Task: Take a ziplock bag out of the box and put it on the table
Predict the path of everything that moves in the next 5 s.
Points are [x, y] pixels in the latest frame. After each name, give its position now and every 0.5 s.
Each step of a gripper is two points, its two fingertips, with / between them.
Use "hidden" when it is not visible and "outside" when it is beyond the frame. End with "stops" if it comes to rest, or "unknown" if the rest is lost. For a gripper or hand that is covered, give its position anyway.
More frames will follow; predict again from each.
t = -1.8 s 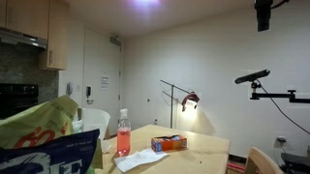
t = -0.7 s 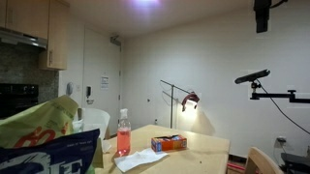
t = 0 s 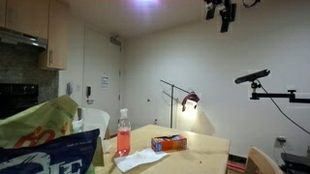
gripper: [222, 32]/[209, 19] [208, 42]/[194, 38] [206, 43]/[192, 39] [198, 57]/[187, 59] [196, 75]/[187, 79] [196, 81]/[186, 84] [196, 85]/[189, 90] [196, 97]/[195, 102] [198, 101]/[198, 106] [197, 100]/[196, 105] [196, 103]/[197, 109]

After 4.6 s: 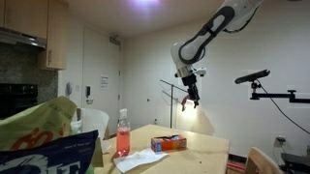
gripper: [197, 100]/[196, 105] [194, 105]/[196, 111] [189, 117]/[194, 123] [189, 124]/[196, 129] [189, 127]/[196, 132] [187, 135]/[194, 140] [184, 136]/[188, 139] [184, 136]/[184, 137] [184, 137]/[184, 137] [183, 138]/[183, 138] [180, 137]/[180, 137]

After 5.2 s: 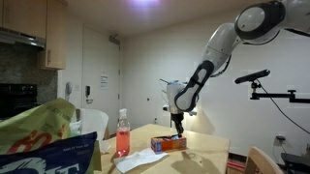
gripper: [180, 137]/[180, 137] [180, 138]/[180, 138] [179, 137]/[179, 137] [177, 136]/[177, 136] [176, 137]/[177, 137] [176, 137]/[176, 137] [173, 136]/[173, 136] [174, 138]/[174, 138] [175, 140]/[175, 140] [176, 141]/[176, 141] [180, 141]/[180, 141]

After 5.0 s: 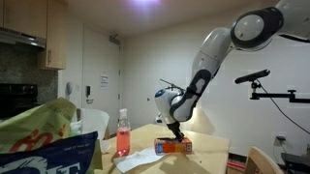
orange ziplock bag box: [173, 146] [174, 146] [175, 146] [175, 146] [175, 146] [174, 145] [174, 145] [174, 145] [170, 144] [167, 143] [163, 143]
gripper: [180, 141]/[180, 141] [182, 141]/[182, 141] [182, 141]/[182, 141] [181, 139]/[182, 139] [182, 140]/[182, 140] [181, 139]/[181, 139] [180, 138]/[180, 138] [180, 139]/[180, 139] [178, 138]/[178, 138] [172, 138]/[172, 138] [170, 136]/[170, 136]

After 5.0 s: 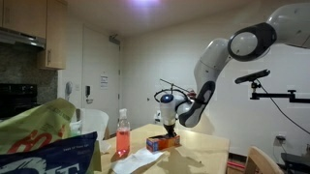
gripper: [170, 136]/[170, 136] [168, 133]/[170, 138] [166, 130]/[172, 140] [168, 136]/[172, 142] [169, 139]/[169, 140] [168, 138]/[170, 141] [166, 134]/[172, 142] [162, 135]/[169, 144] [161, 137]/[167, 144] [164, 141]/[165, 143] [164, 141]/[164, 141]

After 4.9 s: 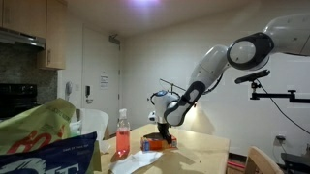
gripper: [164, 141]/[164, 141] [164, 140]/[164, 140] [162, 137]/[165, 140] [160, 134]/[167, 142] [163, 137]/[169, 145] [163, 137]/[169, 144] [163, 136]/[169, 143] [164, 137]/[168, 143] [162, 135]/[166, 142] [163, 136]/[167, 142] [164, 138]/[167, 143]

